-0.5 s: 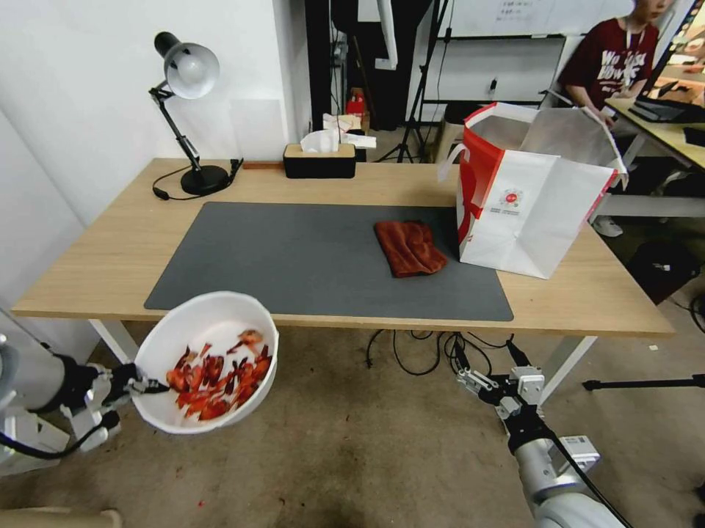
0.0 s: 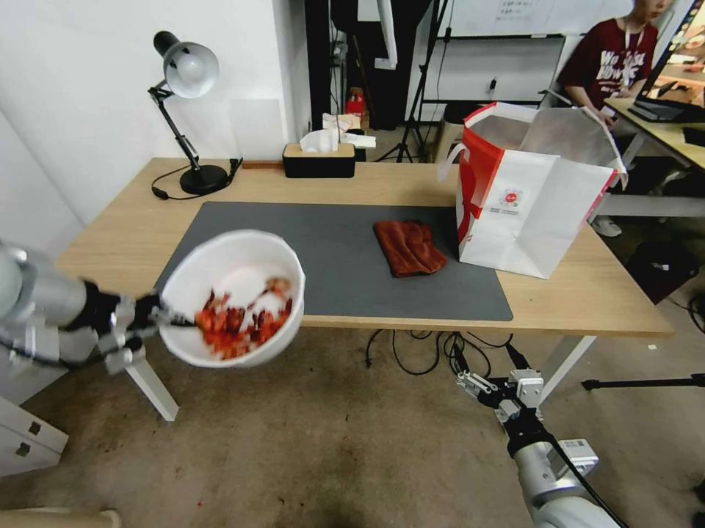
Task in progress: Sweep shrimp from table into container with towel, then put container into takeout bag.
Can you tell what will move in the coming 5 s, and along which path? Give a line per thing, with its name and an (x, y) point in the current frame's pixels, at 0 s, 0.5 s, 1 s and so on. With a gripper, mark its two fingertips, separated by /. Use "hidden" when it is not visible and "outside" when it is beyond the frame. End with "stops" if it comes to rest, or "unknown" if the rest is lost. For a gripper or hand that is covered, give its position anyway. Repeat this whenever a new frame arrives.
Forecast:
white plastic container with shrimp: (232, 299) (252, 259) (272, 219) (315, 174) (364, 128) (412, 85) (450, 61) (473, 70) (497, 80) (513, 90) (515, 106)
robot's left gripper: (191, 324)/(191, 324) (195, 268)/(195, 268) (238, 263)/(238, 263) (281, 223)/(281, 223) (333, 176)/(333, 176) (381, 138)/(381, 138) (418, 108)/(418, 108) (460, 111)/(460, 111) (462, 129)/(462, 129) (458, 131)/(457, 131) (454, 143)/(454, 143)
robot's right gripper: (508, 345)/(457, 346) (510, 349)/(459, 350) (517, 353)/(465, 353) (532, 353)/(477, 353) (533, 359)/(478, 358) (532, 362)/(477, 362) (535, 366)/(479, 365) (536, 371)/(480, 370) (532, 377)/(476, 376) (524, 373)/(469, 374) (520, 372)/(466, 374)

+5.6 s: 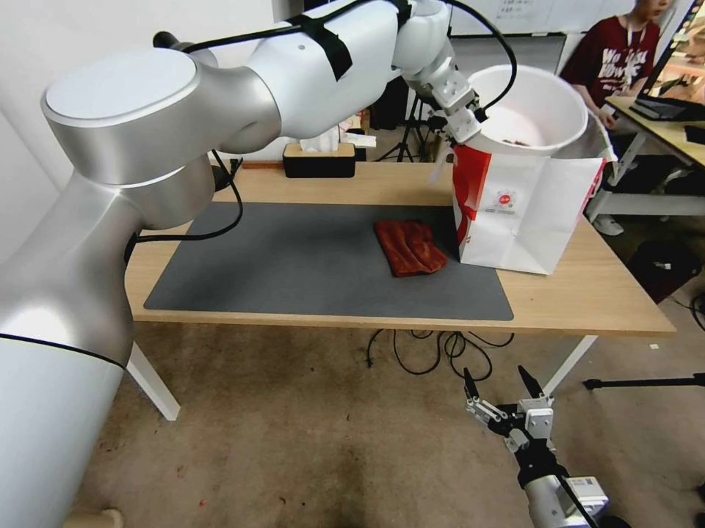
white plastic container with shrimp: (523, 121) (524, 183) stops
robot's left gripper: (472, 134)/(462, 143) (502, 109)/(465, 141) (483, 114)/(443, 159) (388, 82)/(383, 139) (327, 89)/(362, 129) (238, 138)/(287, 161) (193, 225)/(244, 242) (162, 332)/(217, 344) (166, 335)/(222, 344) (173, 326)/(228, 333) (173, 326)/(228, 333)
robot's right gripper: (520, 369)/(467, 371) (519, 370)/(467, 372) (520, 366)/(467, 369) (511, 363)/(460, 367) (513, 364)/(462, 367) (513, 362)/(461, 365) (510, 362)/(458, 366) (507, 357)/(456, 363) stops

